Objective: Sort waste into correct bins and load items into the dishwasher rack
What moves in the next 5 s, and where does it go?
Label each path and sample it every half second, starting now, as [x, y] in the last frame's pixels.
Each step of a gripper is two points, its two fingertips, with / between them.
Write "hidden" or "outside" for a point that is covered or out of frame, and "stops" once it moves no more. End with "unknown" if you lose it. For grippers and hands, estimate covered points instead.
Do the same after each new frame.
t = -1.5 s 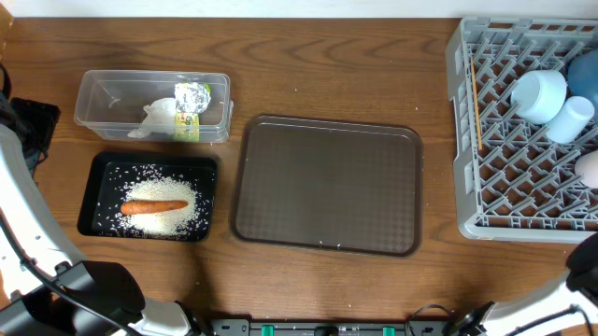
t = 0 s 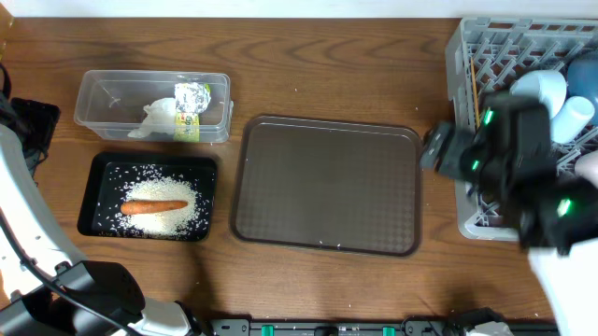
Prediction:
robot's right gripper: [424, 136]/[473, 152] [415, 166]/[461, 182] [413, 182]/[459, 197] [405, 152]/[449, 154] [421, 181]/[464, 178] [438, 190]/[482, 193] [442, 190]/[493, 188] [447, 190]/[498, 189] stops

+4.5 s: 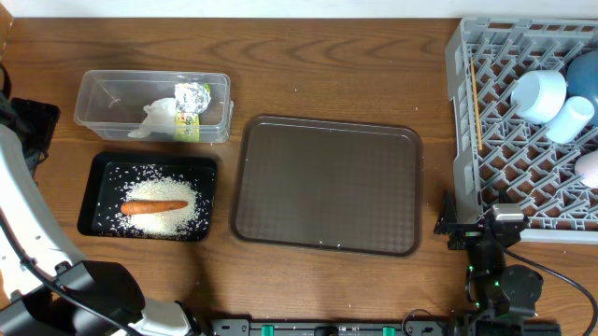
robot's left gripper: [27, 180]/[45, 129] [27, 180]/[45, 129] [52, 179]/[79, 129] [148, 168]/[187, 148] [164, 195]/[204, 185] [173, 199]/[215, 192] [179, 191]/[223, 191] stops

